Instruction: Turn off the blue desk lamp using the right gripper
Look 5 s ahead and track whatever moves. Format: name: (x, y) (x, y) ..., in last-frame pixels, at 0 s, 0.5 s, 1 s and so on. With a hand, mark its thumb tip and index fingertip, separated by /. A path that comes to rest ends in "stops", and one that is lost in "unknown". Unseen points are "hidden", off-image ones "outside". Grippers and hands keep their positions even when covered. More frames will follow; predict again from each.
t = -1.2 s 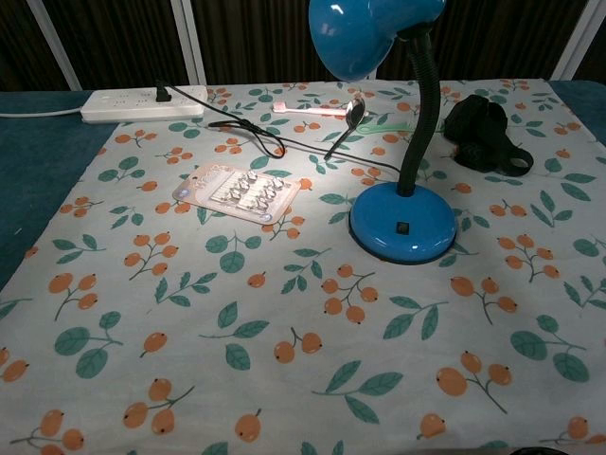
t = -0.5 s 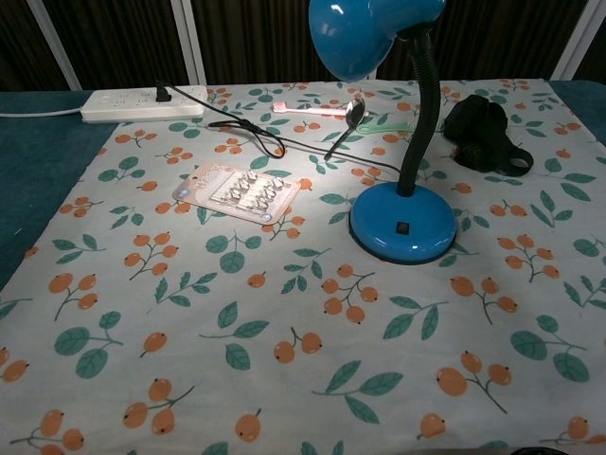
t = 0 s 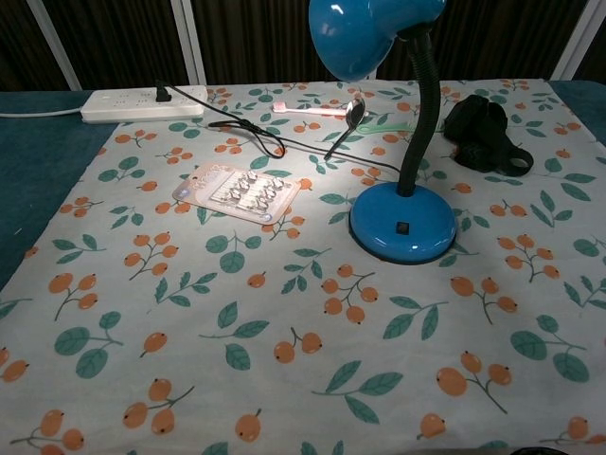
right robot hand: outside outside (597, 161)/(551, 83) (558, 255)/(494, 168) (492, 285)/(429, 199) (462, 298)/(399, 214) (462, 303)/(397, 225) (462, 303)/(398, 228) (459, 303)/(397, 228) (456, 299)/(396, 226) (454, 294)/(395, 224)

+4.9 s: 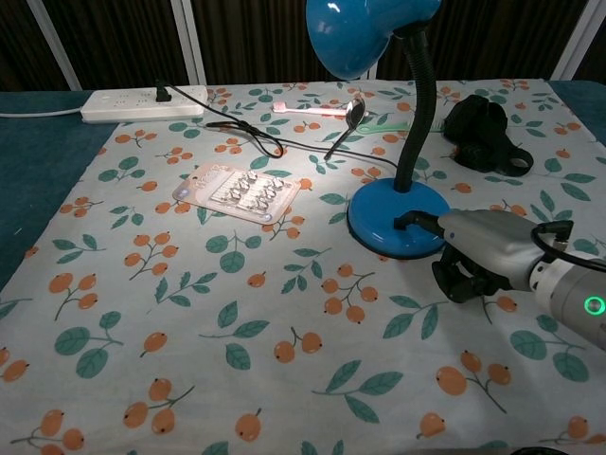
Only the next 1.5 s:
right robot hand: (454, 295)/(395, 224) (456, 289)/(397, 224) (468, 236)/(420, 157) outside

